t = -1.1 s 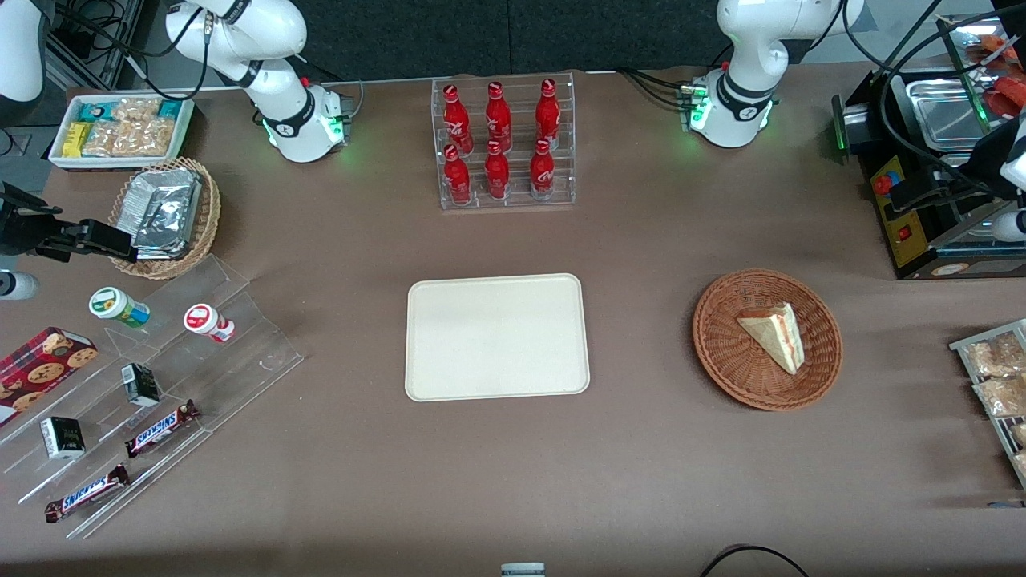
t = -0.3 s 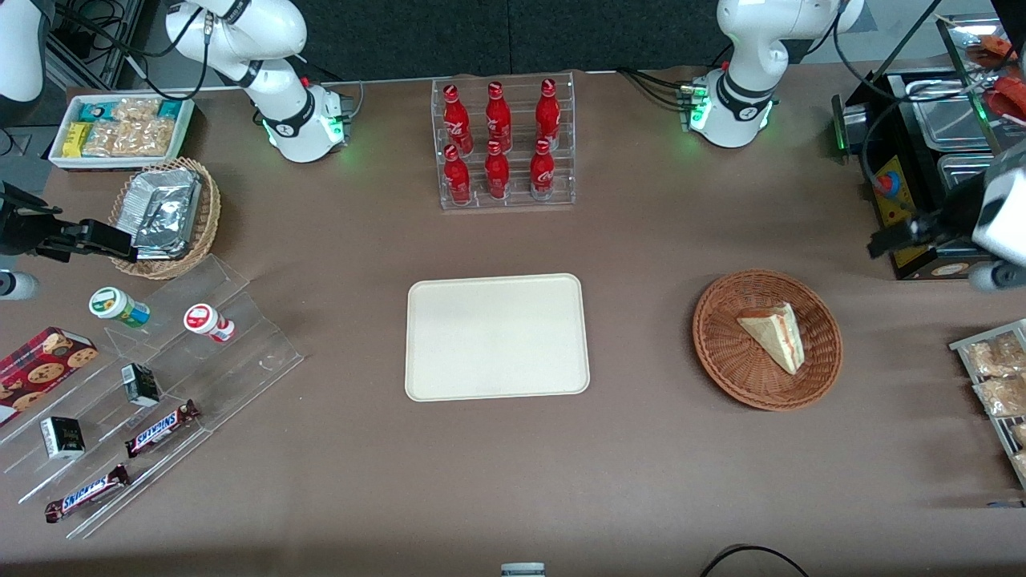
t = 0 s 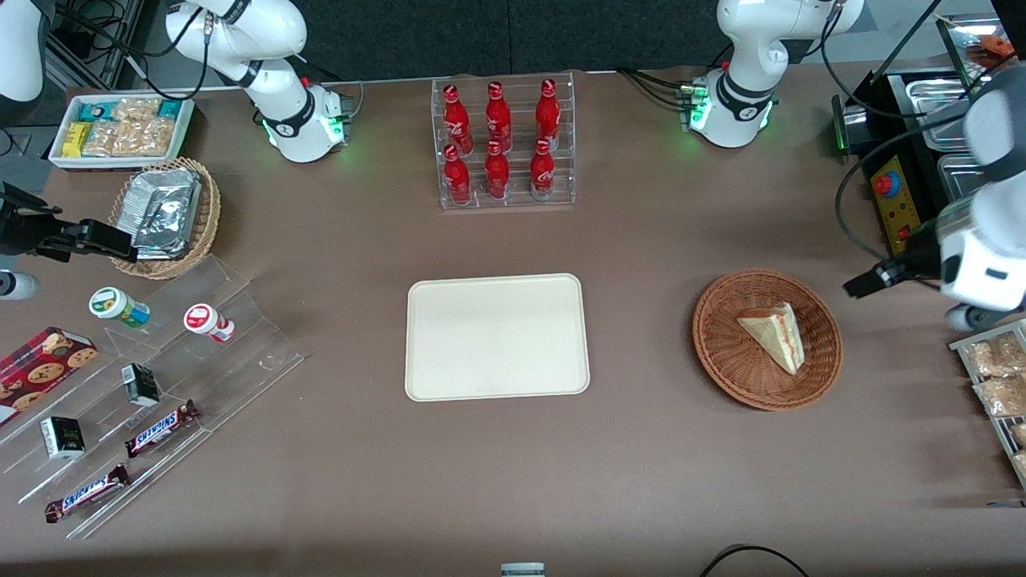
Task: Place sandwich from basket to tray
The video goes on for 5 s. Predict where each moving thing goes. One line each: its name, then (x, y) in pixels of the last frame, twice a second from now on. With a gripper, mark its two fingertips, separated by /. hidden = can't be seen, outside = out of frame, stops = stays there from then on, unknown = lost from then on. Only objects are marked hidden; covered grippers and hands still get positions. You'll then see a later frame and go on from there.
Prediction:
triangular sandwich: (776, 335) (776, 335) (776, 335) (776, 335) (776, 334) (778, 330) (771, 325) (685, 319) (593, 319) (548, 342) (531, 345)
gripper: (850, 289)/(898, 264) (801, 325)/(830, 290) (787, 332)/(810, 299) (778, 339)/(802, 306) (771, 341)/(794, 309) (767, 334)/(779, 318) (771, 313)/(780, 304) (679, 292)/(688, 287) (585, 293)/(594, 290) (544, 324)/(553, 322) (525, 327)/(534, 325)

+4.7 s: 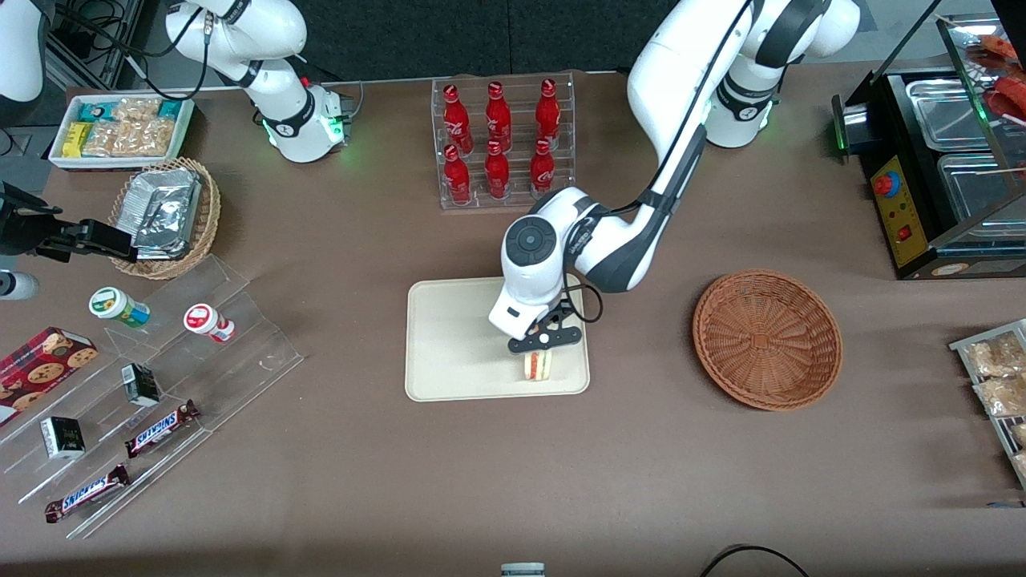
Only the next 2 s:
triangular sandwich: (537, 349) (527, 343) (520, 337) stops
gripper: (536, 329)/(544, 327) (520, 325)/(529, 323) (518, 318)/(525, 317) (508, 323)/(542, 314) (584, 320)/(632, 293)

